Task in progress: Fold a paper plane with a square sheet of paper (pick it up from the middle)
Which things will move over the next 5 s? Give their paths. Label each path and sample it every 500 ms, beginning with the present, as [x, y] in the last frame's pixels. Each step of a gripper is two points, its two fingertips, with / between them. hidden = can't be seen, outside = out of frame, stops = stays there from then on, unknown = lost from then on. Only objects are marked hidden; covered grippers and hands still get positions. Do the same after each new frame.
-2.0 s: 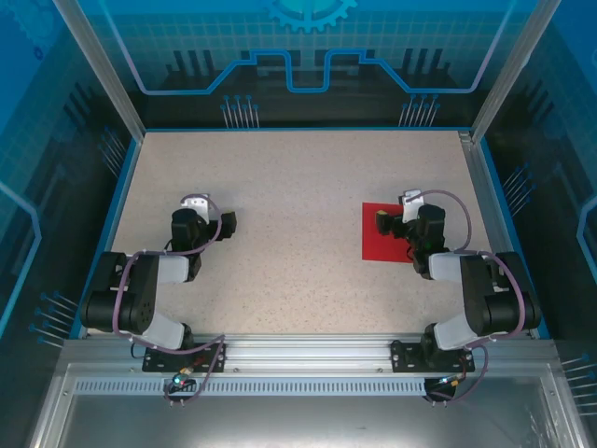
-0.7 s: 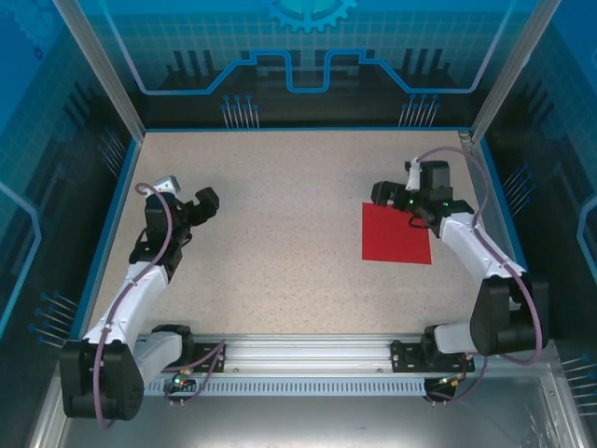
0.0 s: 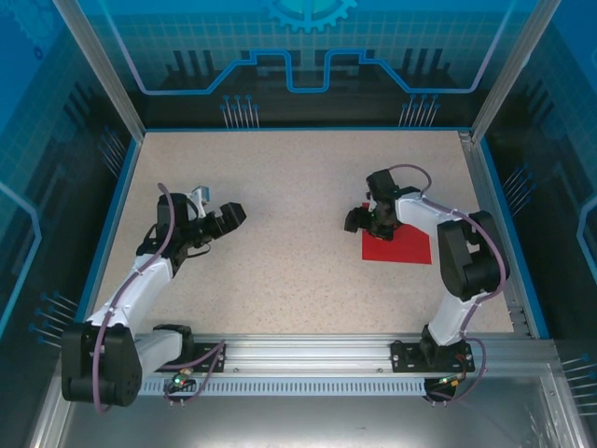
red square paper sheet: [396, 232] [369, 238] [340, 245] [333, 252] [328, 256] stops
robot's left gripper: [223, 223]/[244, 212] [225, 225]/[246, 213] [226, 227]/[246, 216] [228, 229]/[247, 217] [235, 232]/[254, 221] [249, 239]/[268, 228] [250, 240]/[270, 229] [252, 243]/[272, 232] [256, 245]/[275, 234] stops
robot's right gripper: [350, 230]/[373, 236] [313, 242]/[336, 244] [310, 237]/[334, 237] [307, 238]/[329, 239] [299, 246]/[328, 243] [315, 250]/[343, 246] [314, 249]/[339, 253] [310, 241]/[342, 237] [310, 250]/[341, 243] [310, 253]/[341, 247] [309, 256]/[340, 252]

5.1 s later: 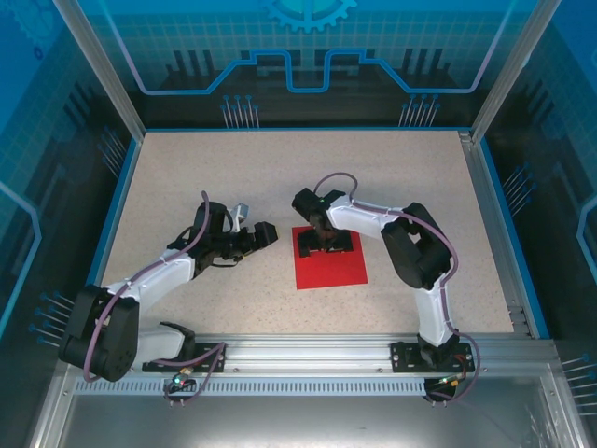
red square paper sheet: [328, 256] [328, 256] [328, 255] [318, 242] [308, 229] [317, 240] [323, 244] stops
robot's left gripper: [258, 247]/[278, 236] [258, 247]/[278, 236] [258, 247]/[278, 236] [254, 246]/[275, 235] [269, 229]/[286, 213] [283, 240]/[299, 226] [305, 236]/[318, 226] [316, 241]/[324, 235] [317, 247]/[326, 241] [322, 243]/[322, 242] [319, 242]/[319, 242]
robot's right gripper: [310, 256]/[340, 252] [311, 255]/[338, 252] [314, 254]/[335, 251] [312, 242]/[321, 243] [305, 227]/[314, 232] [322, 231]/[339, 239] [330, 240]/[348, 249] [333, 243]/[351, 252] [334, 240]/[350, 251] [334, 234]/[350, 247] [339, 243]/[353, 253]

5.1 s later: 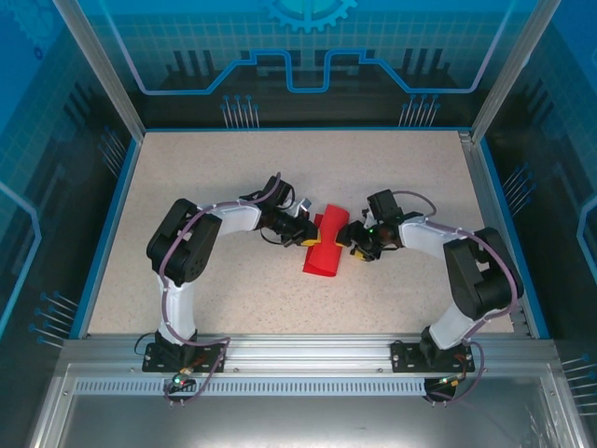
robot's left gripper: [319, 242]/[319, 242] [313, 246]/[320, 242] [288, 230]/[298, 224] [283, 235]/[293, 229] [281, 237]/[291, 230] [281, 236]/[292, 230] [281, 237]/[292, 230] [285, 238]/[294, 232] [307, 232]/[307, 232] [310, 236]/[310, 236] [305, 232]/[305, 232]

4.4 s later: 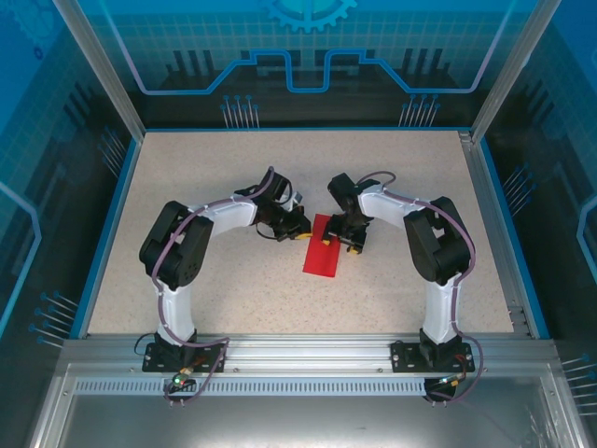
robot's right gripper: [329, 244]/[349, 251] [329, 244]/[349, 251] [330, 244]/[349, 252] [330, 245]/[349, 252] [330, 244]/[349, 252] [330, 245]/[349, 252] [329, 245]/[349, 252] [328, 243]/[349, 251] [328, 223]/[334, 226] [328, 241]/[329, 242] [332, 244]/[333, 245]

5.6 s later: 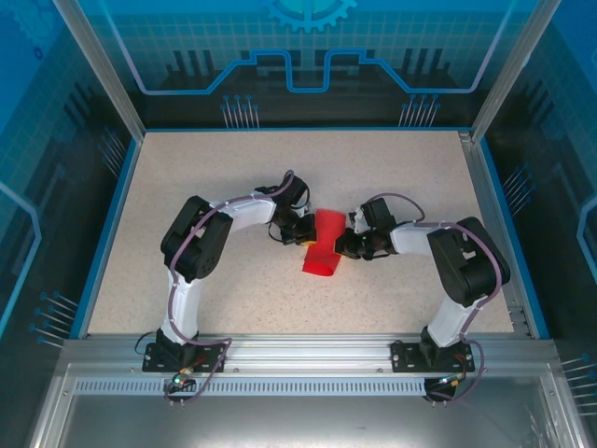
robot's right gripper: [335, 251]/[336, 251] [334, 246]/[335, 246] [333, 254]/[333, 255] [330, 253]/[330, 254] [331, 262]/[332, 262] [326, 262]/[327, 263] [329, 269]/[330, 269] [329, 274]/[330, 274] [330, 272]/[331, 273] [333, 274]/[334, 274] [336, 239]/[338, 240]

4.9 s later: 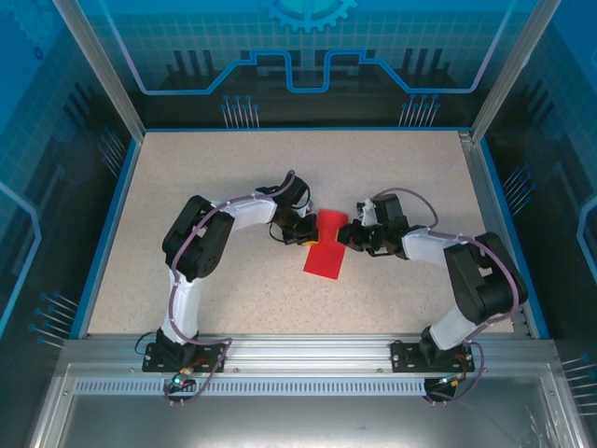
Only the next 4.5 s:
robot's right gripper: [336, 238]/[338, 239] [340, 245]/[341, 246] [338, 228]/[340, 229] [338, 236]/[340, 236] [341, 222]/[343, 223] [342, 226]/[344, 227] [343, 215]/[345, 216] [345, 218]/[347, 219] stops

